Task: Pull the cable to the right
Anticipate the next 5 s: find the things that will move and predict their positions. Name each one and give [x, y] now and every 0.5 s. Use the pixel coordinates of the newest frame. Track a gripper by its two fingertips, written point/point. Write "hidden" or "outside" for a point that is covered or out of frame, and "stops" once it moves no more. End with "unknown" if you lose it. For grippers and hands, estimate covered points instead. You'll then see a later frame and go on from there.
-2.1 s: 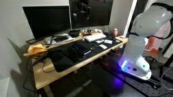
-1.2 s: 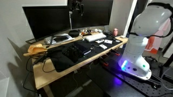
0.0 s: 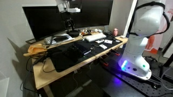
black cable: [50, 58] [50, 58] [50, 58] [50, 58] [50, 58] [50, 58] [50, 58] [50, 58] [50, 57] [52, 55] [54, 53]
gripper: [73, 31]/[68, 34] [72, 35]/[68, 38] [72, 35]/[68, 38] [70, 40]/[67, 44] [67, 43]/[65, 48] [62, 45]/[60, 51] [60, 47]/[58, 52] [59, 50]/[59, 52] [59, 51]/[59, 51] [63, 46]/[63, 46] [67, 40]/[67, 41]

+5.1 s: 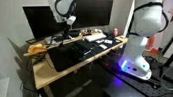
black cable: [55, 52] [57, 49] [60, 46] [63, 44] [64, 43] [63, 45] [61, 46] [59, 46] [58, 47] [57, 50] [55, 53]
gripper: [68, 39]/[68, 39] [71, 35]/[71, 35] [76, 31]/[76, 31] [80, 29]/[80, 29] [84, 28]/[83, 28] [80, 32]/[80, 32] [75, 37]/[75, 37] [72, 33]/[72, 33] [72, 31]/[72, 31] [72, 41]/[72, 41] [67, 47]/[67, 47]

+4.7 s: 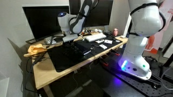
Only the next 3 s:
black fabric pouch: [74, 54] [74, 58] stops
gripper: [70, 45]/[70, 45] [66, 48]/[66, 48] [68, 49]/[67, 49] [70, 46]/[65, 48] [68, 41]/[60, 44] [67, 41]/[59, 45] [70, 40]/[62, 44]

